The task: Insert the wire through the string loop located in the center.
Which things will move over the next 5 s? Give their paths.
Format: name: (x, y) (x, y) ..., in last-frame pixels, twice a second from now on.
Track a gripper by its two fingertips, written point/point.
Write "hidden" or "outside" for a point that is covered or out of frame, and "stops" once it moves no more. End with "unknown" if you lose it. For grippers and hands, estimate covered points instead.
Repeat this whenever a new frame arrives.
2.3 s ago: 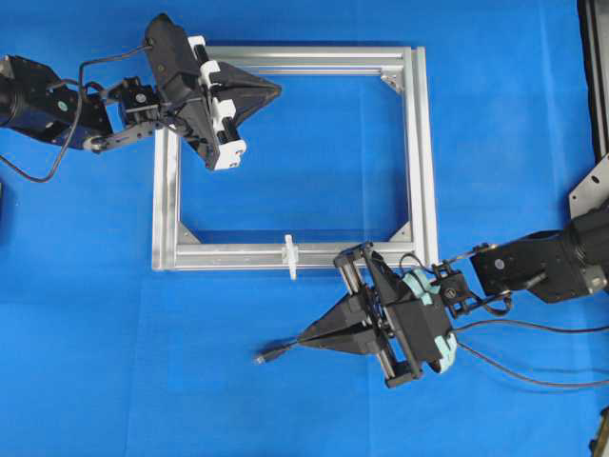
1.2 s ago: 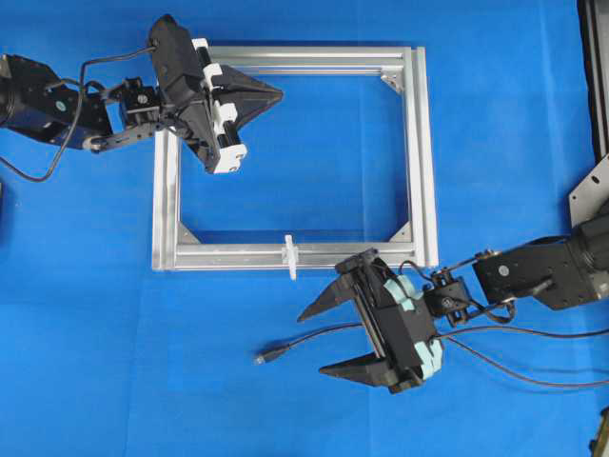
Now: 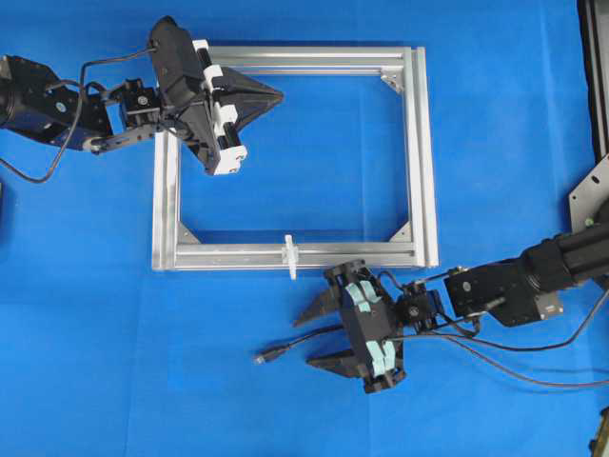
black wire with plug: (438, 340) (436, 339) (436, 338) (436, 339) (436, 339) (436, 339) (436, 339) (438, 338) (452, 330) (473, 308) (468, 281)
robot's right gripper: (304, 361)/(296, 328) (299, 345)/(298, 343) (299, 345)/(299, 343) (305, 350)/(304, 348) (306, 350)/(305, 348) (307, 350)/(306, 348) (307, 350)/(306, 348) (306, 350)/(306, 348) (334, 341)/(333, 338) (375, 322)/(375, 320) (358, 275)/(358, 273)

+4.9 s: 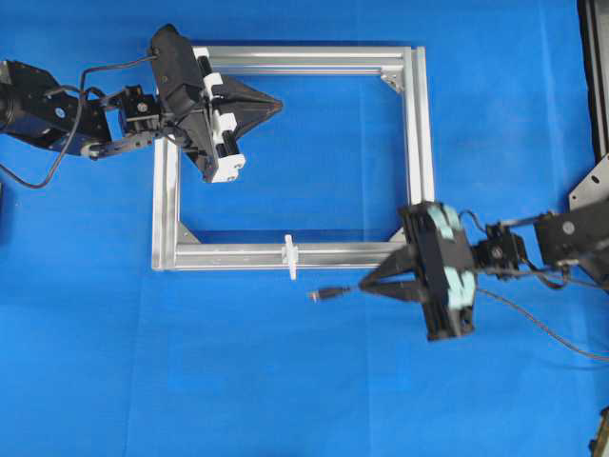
black wire with plug: (468, 290) (467, 271) (466, 267) (466, 267) (466, 267) (466, 267) (464, 268) (452, 275) (438, 284) (431, 288) (431, 288)
robot's left gripper: (278, 109)/(279, 113) (277, 110)/(278, 114) (277, 111)/(278, 115) (277, 111)/(278, 115) (277, 111)/(279, 115) (277, 111)/(278, 115) (277, 112)/(278, 116) (276, 112)/(277, 116) (274, 111)/(276, 116) (275, 117)/(276, 121) (283, 173)/(284, 178)
robot's right gripper: (362, 291)/(362, 289) (354, 257)/(353, 255) (352, 252)/(352, 250) (352, 252)/(352, 250) (352, 252)/(352, 250) (352, 252)/(352, 250) (351, 252)/(351, 250) (329, 258)/(329, 256) (296, 264)/(296, 262) (291, 264)/(291, 262) (291, 264)/(291, 262)

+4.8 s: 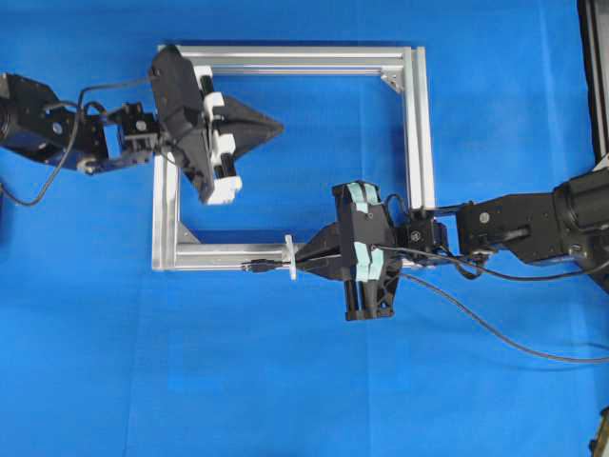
robot's left gripper: (278, 134)/(280, 138) (280, 234)/(279, 239) (271, 267)/(270, 272) (271, 235)/(263, 299) (271, 231)/(264, 294) (262, 227)/(258, 287) (264, 227)/(259, 287) (265, 227)/(260, 287) (265, 227)/(260, 287) (265, 231)/(261, 283) (262, 257)/(261, 265)

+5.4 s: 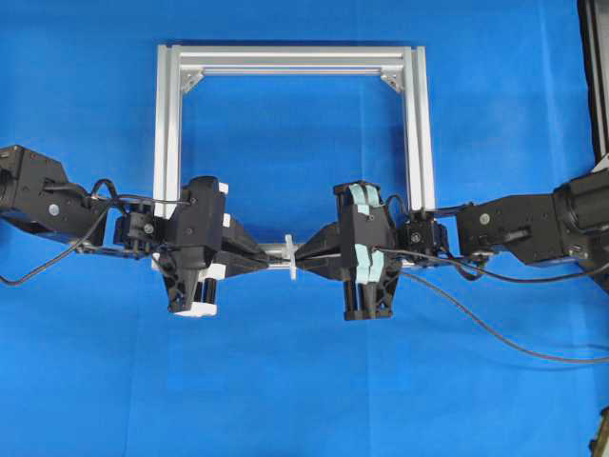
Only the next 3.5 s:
black wire with plug: (431, 288) (412, 297) (394, 306) (378, 314) (372, 311) (368, 310) (371, 312) (374, 315)
robot's left gripper: (262, 257)/(262, 265) (262, 255)/(262, 264) (237, 254)/(236, 263) (165, 245)/(164, 253) (149, 244)/(147, 253) (152, 245)/(151, 254) (156, 220)/(147, 279) (155, 217)/(143, 280)
robot's right gripper: (292, 268)/(292, 264) (298, 309)/(295, 245) (300, 317)/(296, 251) (304, 321)/(298, 255) (306, 322)/(300, 256) (306, 324)/(300, 257) (307, 324)/(301, 258) (319, 324)/(311, 254)

